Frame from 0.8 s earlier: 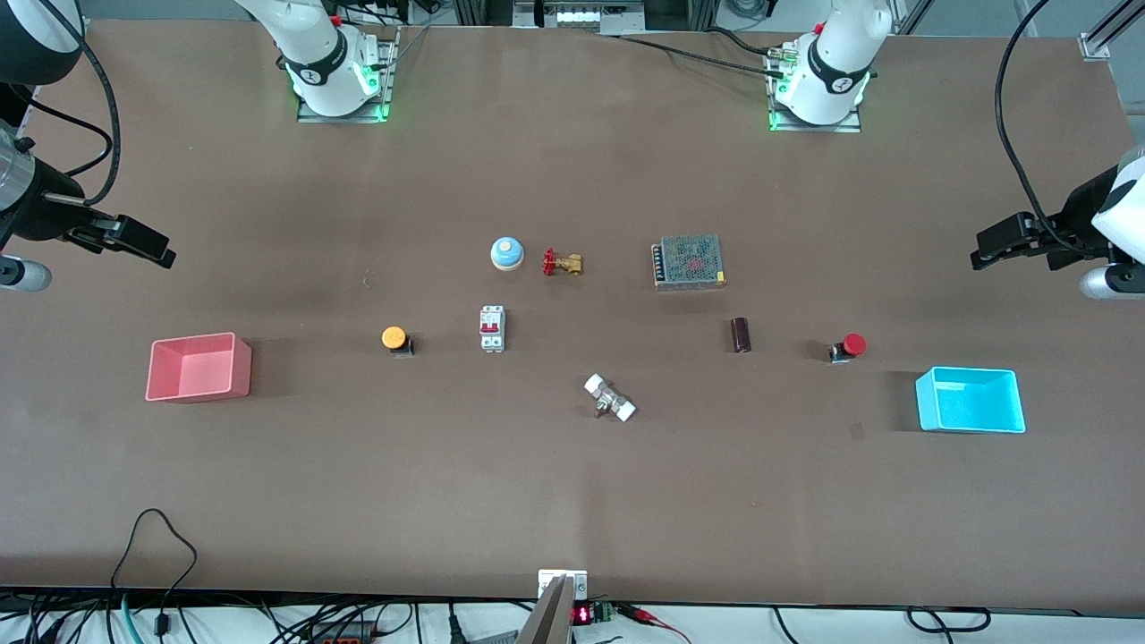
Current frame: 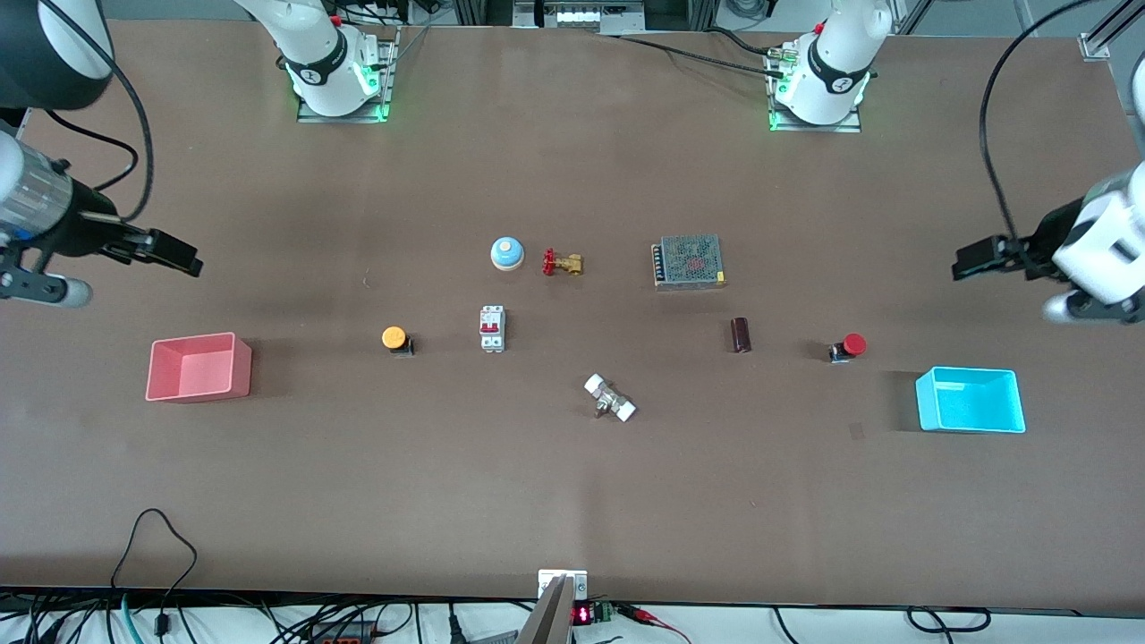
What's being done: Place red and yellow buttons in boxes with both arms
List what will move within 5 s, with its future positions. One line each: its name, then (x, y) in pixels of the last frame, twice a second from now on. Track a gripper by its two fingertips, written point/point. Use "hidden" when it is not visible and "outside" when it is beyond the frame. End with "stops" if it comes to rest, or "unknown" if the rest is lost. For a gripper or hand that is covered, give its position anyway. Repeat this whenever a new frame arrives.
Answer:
yellow push button: (397, 340) (397, 340) (397, 340) (397, 340) (397, 340) (397, 340) (397, 340) (397, 340) (397, 340) (396, 341) (325, 346)
red push button: (848, 349) (848, 349) (848, 349) (848, 349) (848, 349) (848, 349) (848, 349) (848, 349) (849, 350) (892, 333) (928, 348)
robot's left gripper: (954, 275)/(1020, 275) (906, 317)/(963, 317) (872, 338)/(924, 338) (836, 346)/(882, 344) (830, 347)/(876, 346) (827, 344)/(872, 343) (828, 348)/(871, 347) (829, 348)/(866, 347) (836, 348)/(855, 348) (874, 330)/(895, 330) (953, 345)/(974, 343)
robot's right gripper: (135, 259)/(196, 270) (228, 300)/(284, 306) (305, 317)/(359, 320) (337, 336)/(387, 338) (352, 342)/(401, 344) (362, 348)/(410, 349) (366, 350)/(412, 351) (373, 348)/(419, 348) (379, 346)/(413, 346) (385, 347)/(406, 347) (272, 353)/(296, 352)

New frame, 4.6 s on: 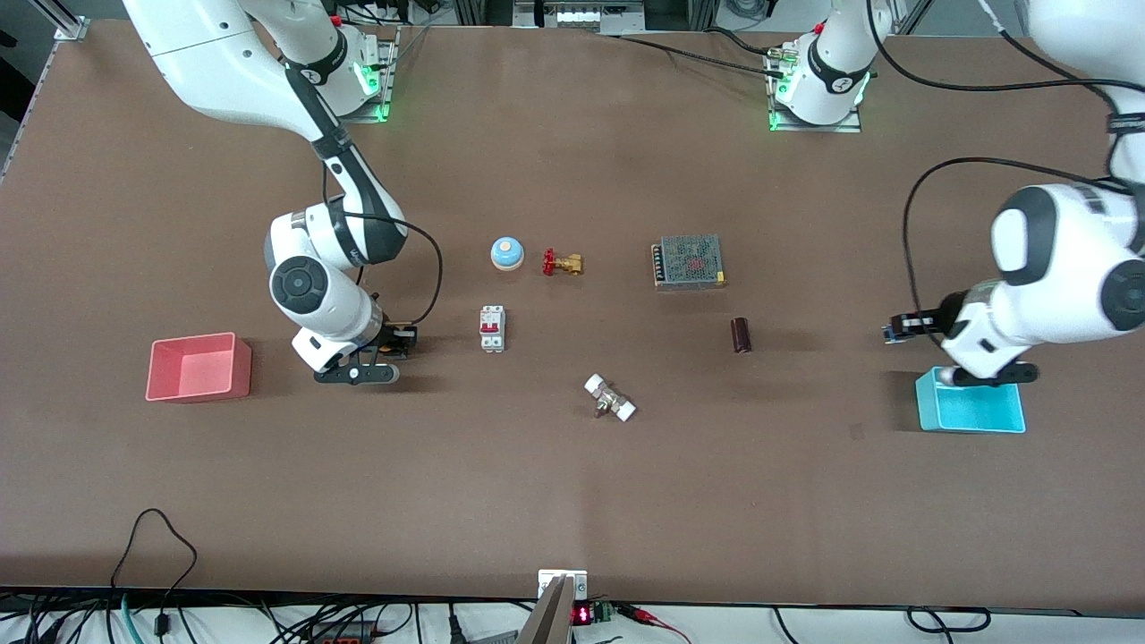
yellow push button: (395, 342) (310, 347) (224, 352) (187, 358) (194, 361) stops
red push button: (902, 329) (934, 352) (965, 376) (979, 392) (968, 396) stops
robot's left gripper: (893, 328)/(914, 326) (956, 350)/(977, 349) (969, 379)/(991, 378) (974, 393)/(995, 393) (958, 393)/(978, 394) (952, 399)/(980, 400) (984, 392)/(1039, 398) (956, 356)/(1022, 360) (974, 291)/(1045, 291) (961, 271)/(1033, 273) (967, 263)/(1038, 264)
robot's right gripper: (382, 350)/(403, 350) (236, 348)/(260, 347) (163, 346)/(187, 345) (179, 367)/(202, 366) (187, 366)/(209, 366) (192, 366)/(214, 365) (185, 366)/(220, 365) (170, 368)/(219, 366) (102, 306)/(166, 296) (101, 260)/(173, 252) (112, 260)/(184, 252)

